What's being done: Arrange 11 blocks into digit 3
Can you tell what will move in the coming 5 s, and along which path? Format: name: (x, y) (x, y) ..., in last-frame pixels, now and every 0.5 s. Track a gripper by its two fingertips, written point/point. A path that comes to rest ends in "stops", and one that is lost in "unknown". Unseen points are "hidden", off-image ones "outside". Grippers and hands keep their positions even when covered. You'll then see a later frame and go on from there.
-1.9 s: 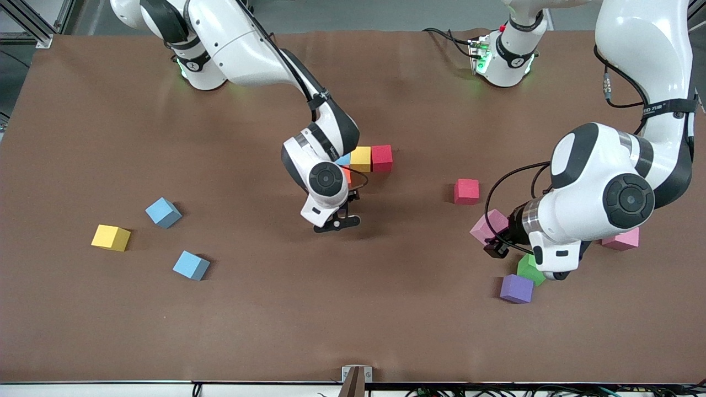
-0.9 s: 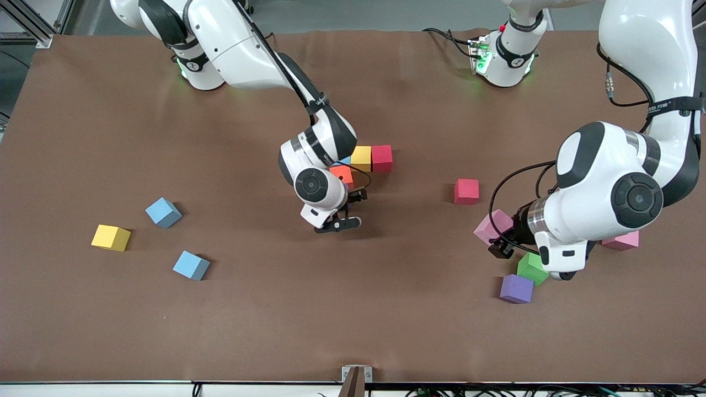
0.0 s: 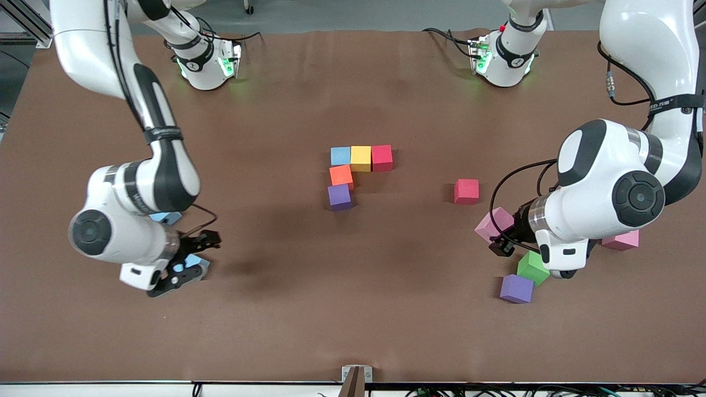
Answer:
light blue cube: (191, 266) (194, 267) (196, 269) (196, 268) (222, 265) (293, 238) (328, 228) (334, 227) (338, 224) stops
pink cube: (494, 225) (484, 220) (476, 218) (464, 222) (447, 217) (417, 205) (419, 206) (426, 207) stops
robot's left gripper: (493, 241)/(506, 225) (483, 236)/(496, 220) (473, 233)/(487, 217) (462, 238)/(475, 222) (446, 230)/(457, 213) (418, 218)/(423, 200) (422, 220)/(427, 201) (430, 221)/(434, 203) stops
robot's right gripper: (186, 260)/(217, 245) (178, 292)/(197, 263) (183, 281)/(200, 253) (182, 277)/(195, 255) (207, 273)/(219, 257) (283, 240)/(300, 232) (322, 226)/(341, 225) (324, 227)/(342, 226) (328, 223)/(346, 221) stops

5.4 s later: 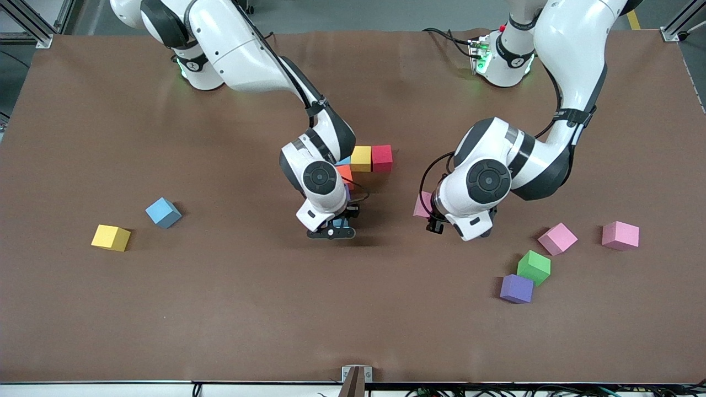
pink cube: (426, 205) (426, 205) (426, 205) (426, 205) (426, 205) (426, 205) (427, 206) (416, 209) (396, 208) (375, 199) (375, 196)
robot's left gripper: (430, 219)/(435, 200) (430, 219)/(435, 200) (430, 218)/(434, 200) (429, 218)/(434, 200) (429, 218)/(433, 199) (431, 219)/(436, 201) (431, 219)/(436, 201) (419, 224)/(424, 206) (399, 221)/(402, 203) (375, 210)/(376, 193) (379, 205)/(380, 189)
robot's right gripper: (328, 218)/(346, 218) (329, 216)/(347, 216) (329, 215)/(348, 214) (321, 215)/(349, 215) (322, 211)/(351, 212) (247, 222)/(280, 225) (150, 239)/(183, 233) (124, 237)/(155, 226) (129, 235)/(155, 216) (134, 230)/(155, 207) (147, 228)/(165, 204)

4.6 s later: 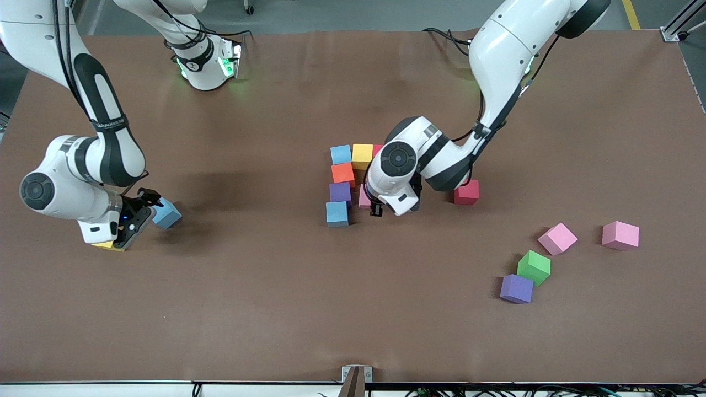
light blue cube: (163, 213) (165, 215) (165, 215) (165, 215) (160, 225) (179, 237) (239, 247) (288, 252) (312, 251) (328, 248) (333, 244)
robot's left gripper: (373, 206)/(375, 190) (380, 205)/(380, 189) (378, 207)/(377, 191) (375, 205)/(374, 190) (373, 205)/(373, 190) (368, 202)/(369, 187) (368, 204)/(369, 189) (368, 206)/(369, 191) (370, 214)/(372, 188) (374, 213)/(378, 185) (419, 216)/(428, 186)
robot's right gripper: (139, 229)/(159, 205) (148, 228)/(167, 205) (150, 227)/(168, 204) (152, 225)/(169, 202) (149, 228)/(162, 214) (163, 246)/(179, 233) (230, 255)/(248, 248) (279, 257)/(297, 255) (306, 254)/(323, 253) (318, 249)/(335, 248) (323, 245)/(340, 244)

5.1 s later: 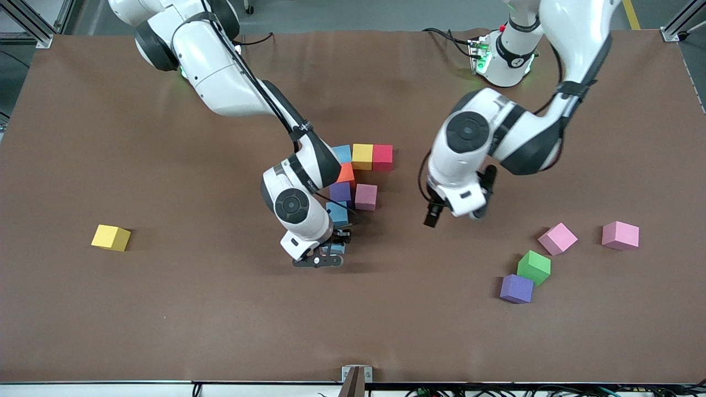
red cube: hidden (467, 192) (467, 192) (467, 192) (467, 192) (467, 192) (467, 192) (465, 193) (461, 198) (433, 203) (404, 201)
robot's left gripper: (429, 219)/(439, 189) (466, 226)/(483, 197) (498, 229)/(519, 203) (528, 230)/(556, 215) (505, 227)/(534, 216) (470, 206)/(498, 199) (458, 196)/(486, 191) (452, 195)/(477, 191) (455, 204)/(470, 195) (430, 216)/(438, 200) (403, 213)/(402, 195)
robot's right gripper: (324, 244)/(341, 243) (327, 239)/(345, 236) (329, 236)/(347, 233) (322, 240)/(352, 234) (276, 231)/(311, 227) (133, 185)/(174, 179) (34, 150)/(76, 148) (44, 133)/(86, 133) (33, 126)/(81, 126) (19, 135)/(70, 135) (17, 137)/(68, 136)

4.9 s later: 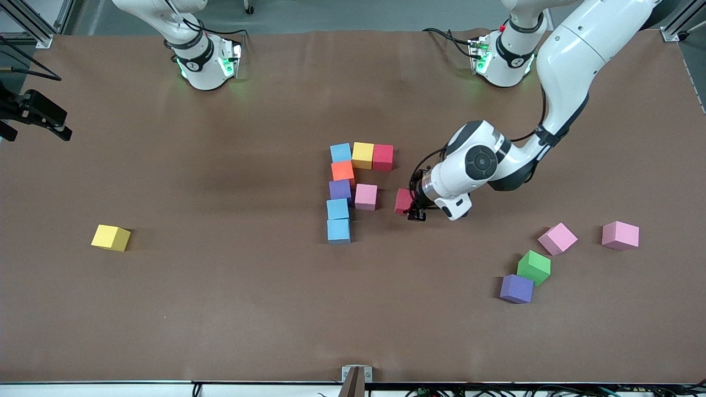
red cube: (407, 202) (394, 197) (392, 195) (390, 196) (387, 196) stops
robot's left gripper: (407, 213)/(408, 194) (395, 206)/(392, 188) (395, 204)/(392, 186) (392, 205)/(390, 187) (390, 205)/(387, 188) (388, 205)/(385, 188) (385, 204)/(383, 187) (384, 204)/(382, 187) (382, 205)/(380, 186) (390, 213)/(389, 186) (409, 217)/(410, 186)

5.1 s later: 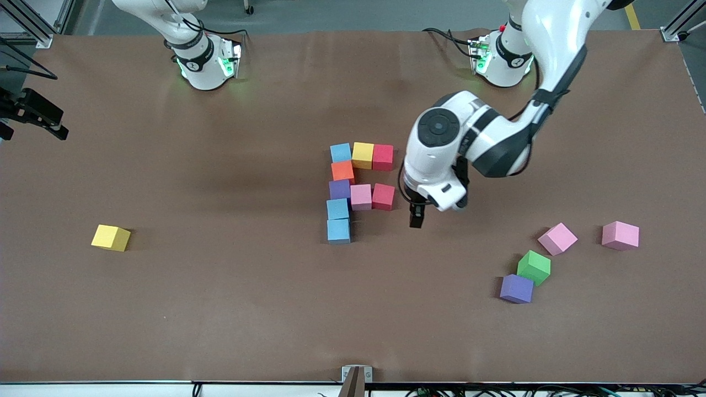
purple cube: (516, 289) (516, 289) (516, 289) (516, 289) (516, 289) (516, 289) (516, 288) (513, 287) (488, 285) (436, 272) (400, 259)
robot's left gripper: (414, 222)/(415, 191) (467, 252)/(478, 221) (502, 264)/(521, 240) (510, 292)/(527, 268) (515, 298)/(532, 274) (517, 303)/(532, 279) (516, 302)/(530, 279) (514, 299)/(525, 282) (489, 295)/(497, 280) (437, 284)/(443, 267) (402, 268)/(405, 250)

